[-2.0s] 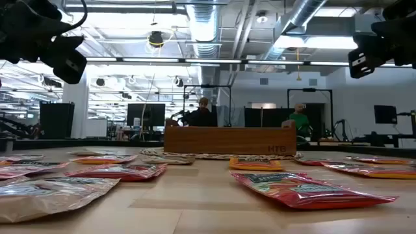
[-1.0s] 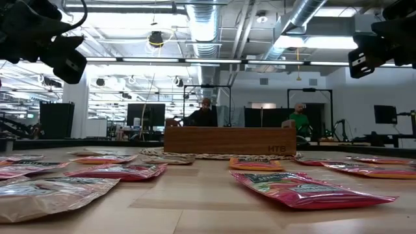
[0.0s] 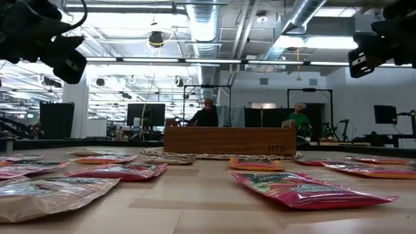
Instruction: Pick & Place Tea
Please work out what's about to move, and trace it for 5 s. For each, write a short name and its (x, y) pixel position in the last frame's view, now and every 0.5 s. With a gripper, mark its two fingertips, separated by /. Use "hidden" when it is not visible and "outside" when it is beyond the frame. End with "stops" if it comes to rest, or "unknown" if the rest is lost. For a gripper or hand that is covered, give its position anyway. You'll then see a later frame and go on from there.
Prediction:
robot's left gripper: (80, 43)/(68, 33) (80, 44)/(68, 34) (84, 45)/(74, 35) outside (76, 32)/(67, 23) (80, 28)/(72, 19) (89, 48)/(81, 40) (88, 53)/(80, 46) (88, 55)/(79, 47) (84, 55)/(74, 47) (85, 52)/(76, 44)
robot's right gripper: (371, 29)/(355, 38) (370, 23)/(355, 34) outside/(345, 4) (345, 3)/(337, 13) (344, 32)/(338, 40) (350, 63)/(345, 68) (341, 71)/(337, 74) (349, 79)/(344, 82) (358, 93)/(348, 95) (379, 130)/(358, 127) (372, 128)/(353, 126)

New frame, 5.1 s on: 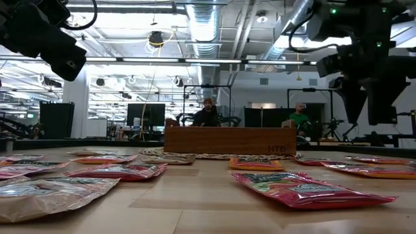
robot's right gripper: (372, 125)/(353, 124) (372, 118)/(352, 123) (370, 121)/(353, 129) (347, 98)/(338, 109) (332, 97)/(330, 111) (358, 120)/(352, 134) (347, 125)/(352, 137) (341, 131)/(363, 141) (362, 159)/(381, 162) (348, 142)/(365, 144) (352, 159)/(370, 158)

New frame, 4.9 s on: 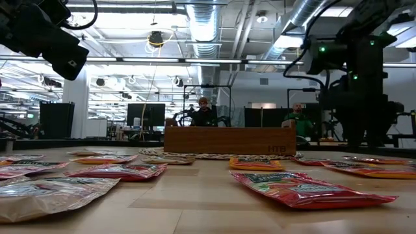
orange tea packet: (379, 160) (380, 159) (382, 158) (384, 157) (384, 155) (366, 136) (324, 102) (285, 86) (254, 76) (259, 89) (262, 100)
robot's right gripper: (354, 153)/(373, 153) (355, 168)/(371, 164) (363, 168)/(372, 166) (365, 167)/(370, 165) (366, 165)/(366, 165) (348, 144)/(348, 144) (297, 83)/(297, 83) (261, 75)/(261, 75) (255, 67)/(255, 67) (261, 84)/(261, 84) (261, 94)/(261, 94)

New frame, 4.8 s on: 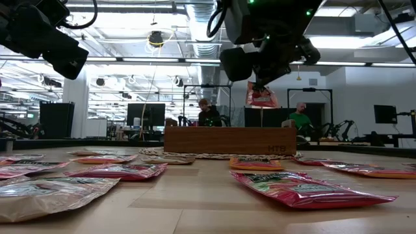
orange tea packet: (262, 96) (263, 106) (264, 115) (263, 119) (263, 126) (262, 126) stops
robot's left gripper: (87, 53)/(78, 46) (87, 54)/(78, 46) (87, 54)/(78, 46) (87, 54)/(78, 46) (87, 54)/(78, 46) (87, 54)/(78, 46) (87, 54)/(78, 46) (87, 54)/(78, 46) (87, 54)/(78, 46) (85, 52)/(75, 44) (80, 50)/(69, 41)
robot's right gripper: (259, 87)/(259, 87) (263, 97)/(263, 97) (258, 102)/(258, 102) (257, 104)/(257, 104) (256, 111)/(256, 111) (256, 111)/(256, 111) (254, 116)/(260, 113) (247, 112)/(260, 106) (251, 107)/(261, 99) (247, 86)/(251, 81) (250, 76)/(247, 77)

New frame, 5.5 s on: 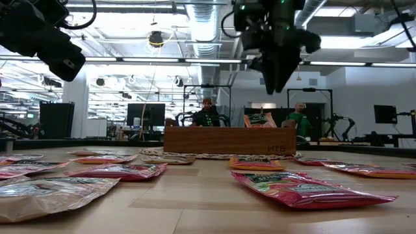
robot's left gripper: (79, 50)/(69, 41) (80, 50)/(70, 41) (80, 51)/(70, 41) (80, 50)/(70, 41) (80, 50)/(70, 41) (80, 50)/(70, 41) (80, 50)/(70, 41) (75, 48)/(64, 38) (72, 46)/(59, 36) (67, 44)/(54, 33) (67, 44)/(54, 33)
robot's right gripper: (277, 95)/(270, 96) (268, 106)/(259, 107) (262, 113)/(254, 114) (268, 114)/(263, 115) (267, 114)/(263, 115) (270, 105)/(266, 107) (316, 60)/(310, 68) (389, 106)/(376, 112) (362, 115)/(344, 125) (362, 134)/(351, 139) (365, 163)/(356, 165)

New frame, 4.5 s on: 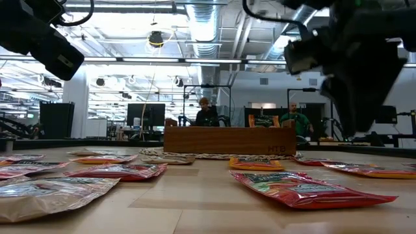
orange tea packet: (370, 170) (370, 170) (372, 170) (378, 168) (390, 168) (374, 141) (350, 106) (326, 72) (283, 62) (271, 87) (268, 102)
robot's right gripper: (362, 134)/(351, 139) (365, 163)/(356, 165) (378, 171)/(367, 170) (389, 173)/(383, 172) (399, 173)/(398, 173) (406, 171)/(406, 171) (381, 118)/(381, 118) (335, 53)/(335, 53) (292, 47)/(292, 47) (277, 71)/(277, 71) (272, 89)/(272, 89)

